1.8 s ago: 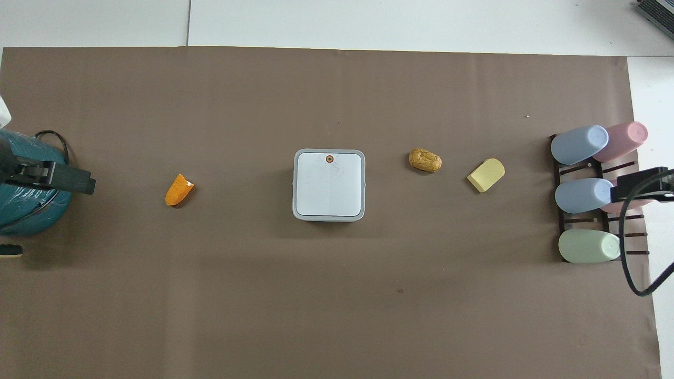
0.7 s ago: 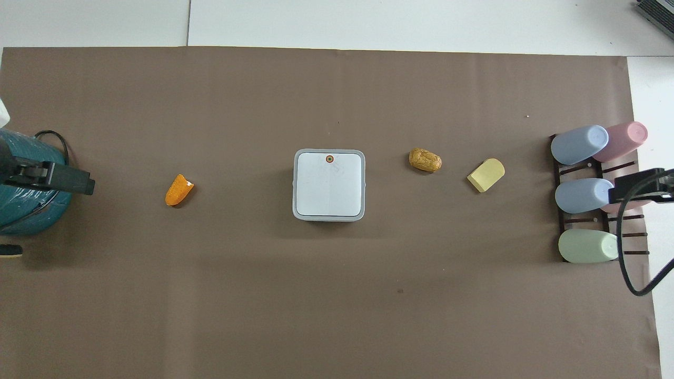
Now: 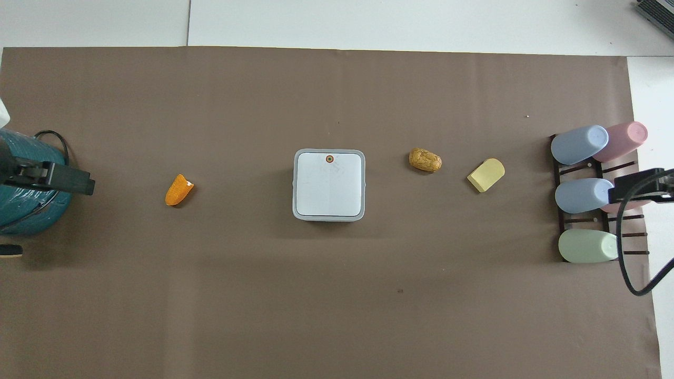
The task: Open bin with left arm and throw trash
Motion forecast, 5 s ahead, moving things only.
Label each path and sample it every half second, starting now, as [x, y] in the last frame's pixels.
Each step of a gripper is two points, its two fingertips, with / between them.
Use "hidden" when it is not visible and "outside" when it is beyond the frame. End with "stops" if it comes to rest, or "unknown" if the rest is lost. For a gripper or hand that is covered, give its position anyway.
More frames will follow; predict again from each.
white bin lid: [330, 184] [330, 184] [330, 184] [330, 184] [330, 184] [330, 184] [330, 184] [330, 184] [330, 185] [330, 194] [330, 207]
pale yellow food scrap: [485, 175] [485, 175] [485, 175] [485, 175] [485, 175] [485, 175] [485, 175] [486, 175] [491, 174] [487, 167] [449, 156]
robot's left gripper: [86, 186]/[26, 180] [88, 186]/[28, 180] [112, 178]/[52, 168] [214, 166]/[160, 155] [307, 155]/[260, 149] [316, 145]/[301, 144] [331, 152]/[325, 152] [331, 154]/[326, 153] [330, 155]/[324, 154] [303, 168]/[297, 167] [218, 164]/[211, 163]
robot's right gripper: outside/[614, 196] outside/[614, 196] outside/[614, 196] [648, 180]/[590, 177] [551, 161]/[506, 163] [509, 155]/[471, 154] [501, 169]/[466, 168] [493, 169]/[479, 169] [489, 170]/[486, 170] [503, 158]/[501, 157] [453, 144]/[451, 143]

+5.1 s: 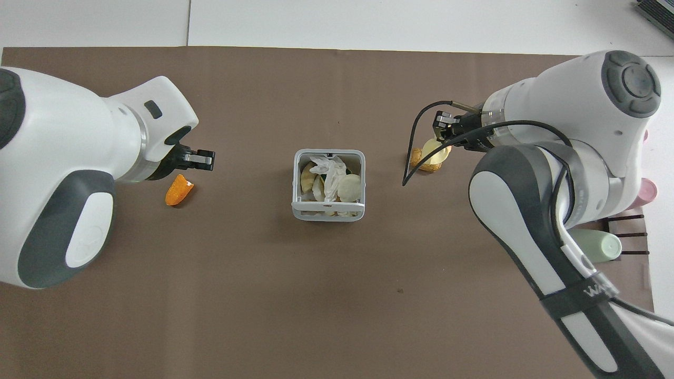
orange food scrap: [179, 191] [179, 191] [179, 191] [179, 191] [179, 191] [179, 191] [173, 187] [160, 173] [172, 158] [238, 158] [308, 170]
pale yellow food scrap: [435, 154] [366, 155] [333, 170] [328, 180] [326, 186] stops
robot's left gripper: [199, 160]/[190, 159] [148, 152]/[126, 149] [145, 145]/[101, 140] [152, 146]/[115, 140] [172, 164]/[137, 157] [191, 185]/[159, 177] [180, 186]/[166, 182] [169, 171]/[153, 167] [171, 151]/[155, 146] [246, 149]/[229, 146] [314, 158]/[298, 156]
robot's right gripper: [442, 141]/[440, 140] [374, 147]/[372, 146] [343, 163]/[340, 161] [339, 177]/[334, 173] [354, 182]/[323, 161] [427, 139]/[389, 119] [472, 134]/[435, 140] [447, 144]/[422, 171] [440, 141]/[422, 172] [431, 151]/[421, 168] [437, 147]/[427, 158]

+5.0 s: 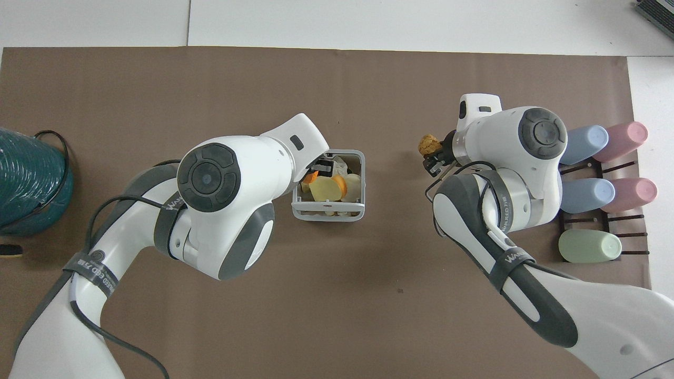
brown bread piece: [433, 148] [447, 142] [444, 139] [396, 139] [345, 157] [344, 177] [346, 186] stops
robot's left gripper: [317, 159]/[301, 157] [341, 166]/[304, 159] [302, 158]/[258, 154] [204, 156]/[156, 148] [143, 164]/[92, 158] [105, 159]/[48, 153] [99, 162]/[41, 156] stops
robot's right gripper: [439, 146]/[428, 157] [455, 141]/[443, 151] [451, 139]/[436, 146] [393, 142]/[376, 142] [354, 161]/[336, 159] [352, 174]/[335, 172] [352, 182]/[336, 180] [349, 186]/[332, 184] [349, 186]/[332, 184] [347, 188]/[325, 185] [347, 186]/[321, 183]

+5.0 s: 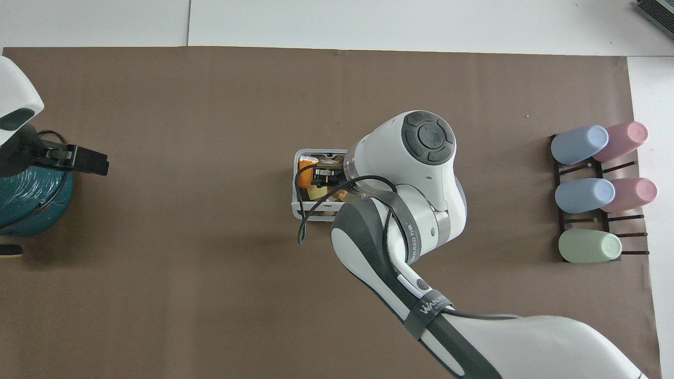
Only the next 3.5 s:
robot's right gripper: [347, 186]/[320, 183] [358, 186]/[316, 183] [393, 157]/[349, 153] [529, 112]/[480, 109] [620, 130]/[565, 120] outside/[634, 173] outside/[624, 186] outside/[614, 190]

